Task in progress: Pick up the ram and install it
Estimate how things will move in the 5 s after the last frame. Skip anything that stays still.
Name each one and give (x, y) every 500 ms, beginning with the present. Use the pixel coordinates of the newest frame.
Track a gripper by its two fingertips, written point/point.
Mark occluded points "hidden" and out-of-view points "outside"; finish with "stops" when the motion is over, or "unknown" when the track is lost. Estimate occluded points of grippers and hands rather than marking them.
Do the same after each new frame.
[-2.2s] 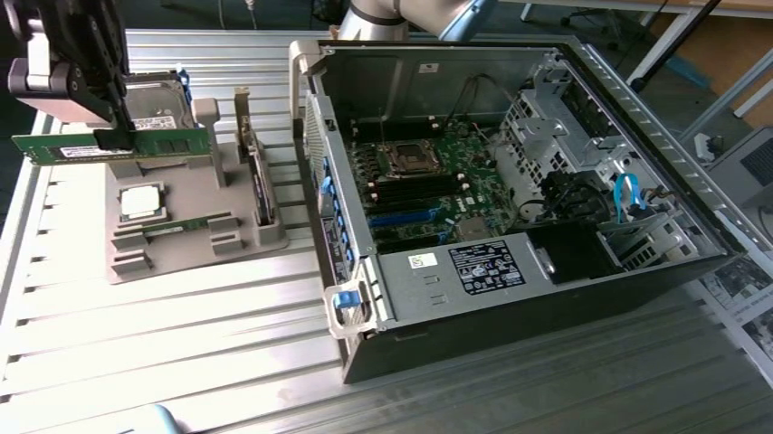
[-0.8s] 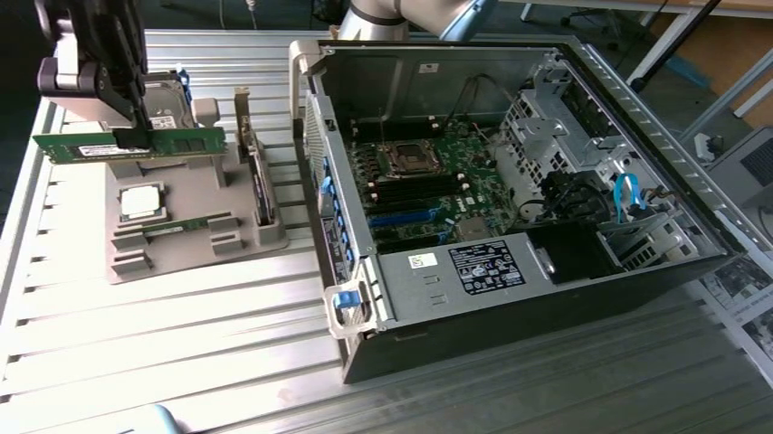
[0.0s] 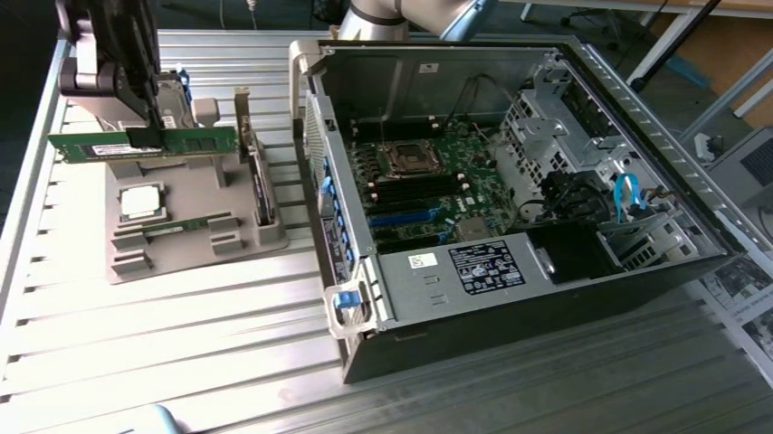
green RAM stick: (145, 145) (150, 144) (154, 144) (159, 144) (164, 143) (169, 143) (174, 143) (179, 143) (183, 143) (188, 143) (192, 142)
gripper: (151, 137)/(151, 140) (156, 136)/(155, 140) (161, 136)/(161, 139) (167, 136)/(167, 139) (172, 136)/(171, 139) (177, 135)/(177, 138) (182, 135)/(181, 138) (186, 135)/(186, 138) (190, 135)/(190, 138) (193, 135)/(193, 138) (199, 134)/(199, 137)

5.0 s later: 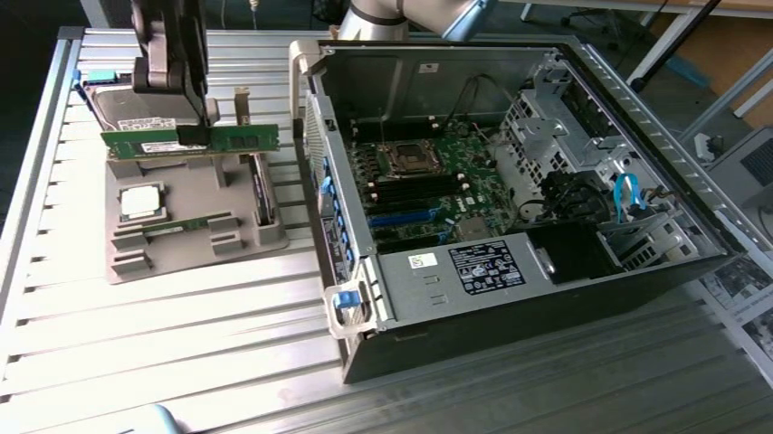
green RAM stick: (192, 142) (197, 142) (202, 141) (208, 141) (216, 141) (221, 140) (226, 140) (232, 140) (238, 140) (244, 140) (250, 140)
gripper: (199, 134)/(199, 137) (205, 134)/(205, 137) (210, 134)/(210, 137) (215, 134)/(215, 137) (220, 134)/(220, 136) (227, 133)/(227, 136) (232, 133)/(232, 136) (237, 133)/(236, 136) (244, 133)/(244, 136) (250, 132)/(250, 135) (256, 132)/(256, 135)

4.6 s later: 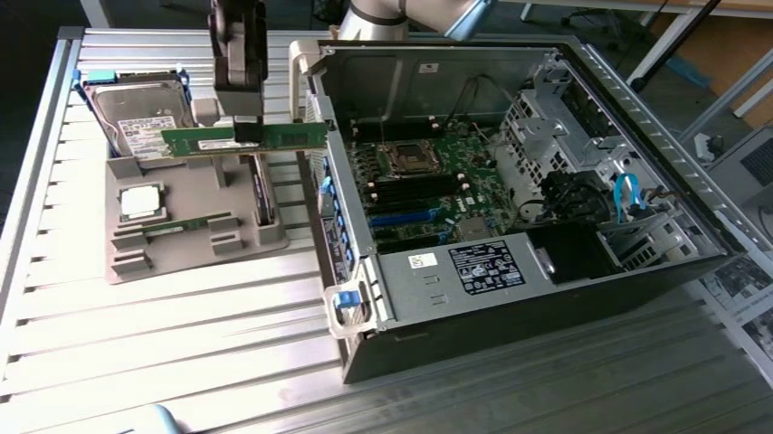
green RAM stick: (245, 140) (251, 140) (258, 139) (265, 138) (272, 138) (278, 138) (285, 137) (293, 137) (301, 137) (309, 136) (320, 136)
gripper: (251, 132)/(251, 135) (257, 132)/(257, 135) (263, 132)/(263, 135) (269, 132)/(269, 134) (275, 131)/(275, 134) (282, 131)/(282, 134) (289, 131)/(289, 134) (296, 131)/(296, 133) (304, 130)/(304, 133) (313, 130)/(313, 133) (322, 130)/(323, 132)

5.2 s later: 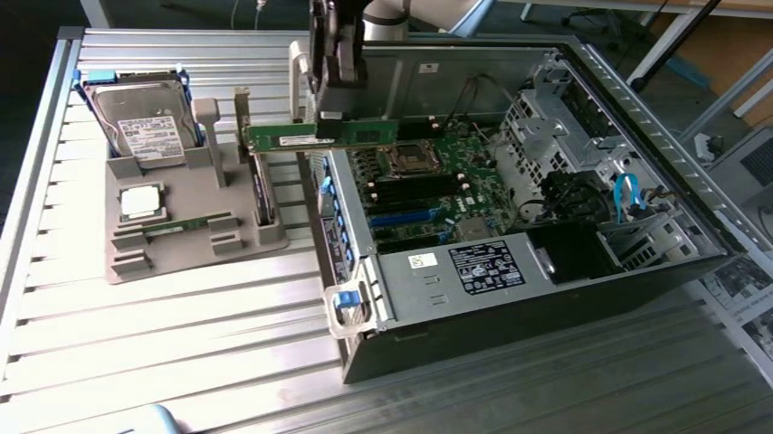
green RAM stick: (324, 136) (334, 135) (345, 135) (355, 135) (364, 134) (373, 133) (381, 133) (388, 132) (395, 132) (403, 132) (410, 131)
gripper: (327, 129)/(328, 132) (337, 129)/(338, 131) (347, 128)/(348, 131) (356, 128)/(357, 130) (365, 127)/(366, 130) (374, 127)/(375, 129) (384, 126)/(385, 129) (390, 126)/(391, 129) (398, 126)/(399, 128) (406, 125)/(407, 128) (413, 125)/(414, 127)

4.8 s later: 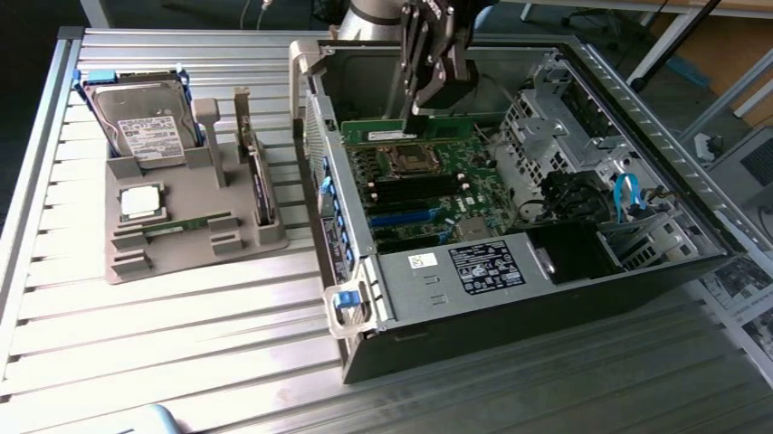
green RAM stick: (407, 131) (415, 130) (424, 130) (433, 130) (441, 129) (449, 129) (458, 128) (466, 128) (475, 128) (485, 127) (494, 127)
gripper: (410, 125)/(411, 128) (418, 125)/(419, 127) (427, 124)/(428, 127) (436, 124)/(437, 126) (443, 123)/(444, 126) (450, 123)/(451, 125) (460, 123)/(461, 125) (469, 122)/(470, 124) (478, 122)/(479, 124) (487, 121)/(488, 123) (497, 121)/(498, 123)

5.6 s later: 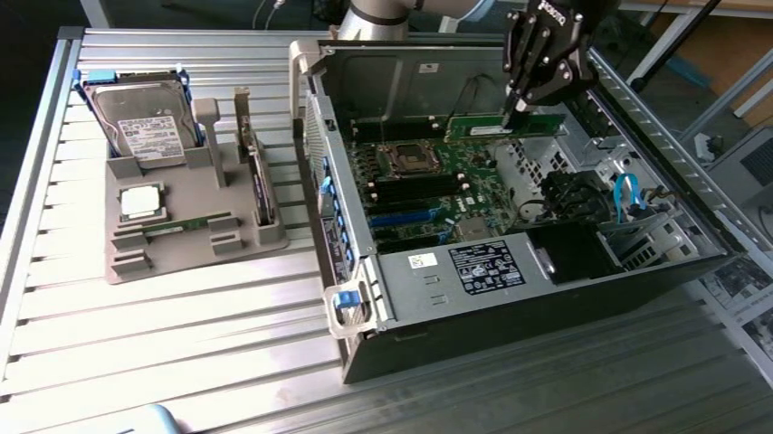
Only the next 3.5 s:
green RAM stick: (505, 127) (512, 126) (515, 123) (513, 117) (510, 112) (508, 108) (505, 104) (505, 100)
gripper: (508, 120)/(509, 122) (516, 120)/(518, 122) (522, 118)/(523, 121) (521, 112)/(523, 114) (517, 107)/(519, 109) (514, 101)/(515, 103) (511, 96)/(512, 98) (509, 92)/(510, 94)

